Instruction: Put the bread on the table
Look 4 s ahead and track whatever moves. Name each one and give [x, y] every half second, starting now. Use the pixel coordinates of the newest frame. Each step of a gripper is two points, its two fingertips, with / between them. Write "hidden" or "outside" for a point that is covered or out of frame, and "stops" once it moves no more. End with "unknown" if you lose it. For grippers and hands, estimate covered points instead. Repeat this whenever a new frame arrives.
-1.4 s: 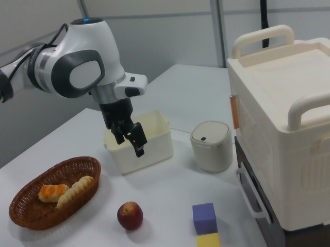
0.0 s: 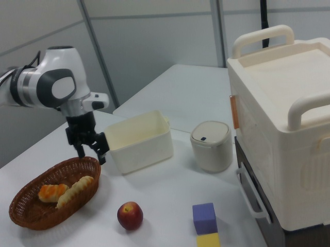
long ridged bread roll: [75, 192] [74, 192] [74, 192] [73, 187] [71, 177] [92, 183] [114, 189] [136, 196] [136, 199]
gripper: [103, 164]/[84, 158] [85, 174]/[68, 169] [84, 186]/[69, 182] [79, 185]/[76, 184] [76, 171]/[73, 170] [101, 164]/[96, 162] [146, 169]/[132, 163] [161, 159]/[141, 149] [152, 157]/[131, 146]

